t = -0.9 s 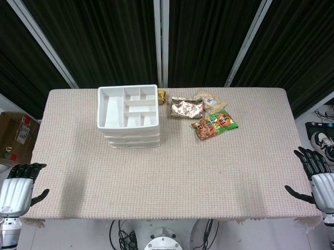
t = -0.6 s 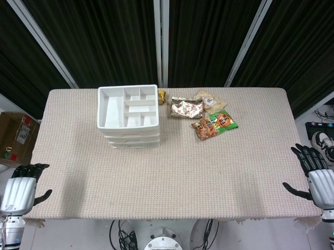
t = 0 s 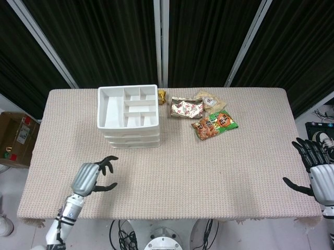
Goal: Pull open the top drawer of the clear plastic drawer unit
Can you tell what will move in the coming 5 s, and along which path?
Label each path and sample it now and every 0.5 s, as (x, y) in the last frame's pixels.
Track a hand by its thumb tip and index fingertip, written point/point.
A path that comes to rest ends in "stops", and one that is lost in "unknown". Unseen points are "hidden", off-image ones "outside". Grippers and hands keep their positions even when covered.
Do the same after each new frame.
clear plastic top drawer: (130, 119) (130, 119) (130, 119) (130, 119) (130, 119) (130, 127) (130, 126) (130, 126) (130, 126) (130, 134) (130, 144)
yellow rubber duck: hidden hidden hidden hidden hidden (126, 136) (125, 134) (126, 134) (126, 134) (125, 142) (125, 151)
small red cap: hidden hidden hidden hidden hidden hidden hidden hidden hidden (129, 137) (130, 144)
small black rectangular device: hidden hidden hidden hidden hidden (140, 132) (139, 131) (139, 131) (139, 131) (138, 139) (140, 149)
teal binder clip: hidden hidden hidden hidden hidden (111, 136) (110, 134) (110, 134) (110, 134) (109, 141) (109, 149)
left robot hand: (116, 183)/(118, 158) (143, 162)/(140, 140) (143, 155)/(138, 136) (140, 149)/(138, 134) (138, 148)/(139, 136) (139, 157)/(139, 144) (131, 166)/(128, 147) (125, 156)/(127, 137) (122, 154)/(126, 136) (121, 162)/(126, 146) (122, 172)/(126, 156)

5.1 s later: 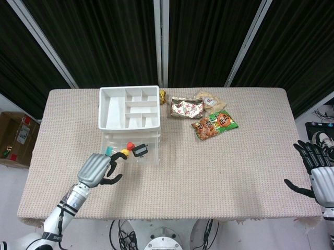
yellow rubber duck: (125, 153) (123, 153) (123, 153) (124, 153) (126, 147) (127, 145) (127, 145) (128, 145) (125, 142) (144, 171) hidden
small red cap: (130, 146) (129, 146) (129, 146) (130, 146) (134, 142) (136, 141) stops
left robot hand: (122, 174)/(126, 158) (119, 170)/(124, 152) (120, 158)/(125, 143) (122, 154)/(130, 139) (124, 148)/(131, 136) (122, 152)/(130, 138) (122, 153)/(130, 139) (125, 151)/(130, 140) (123, 148)/(128, 137) (140, 175)/(149, 166) (163, 187)/(171, 183)

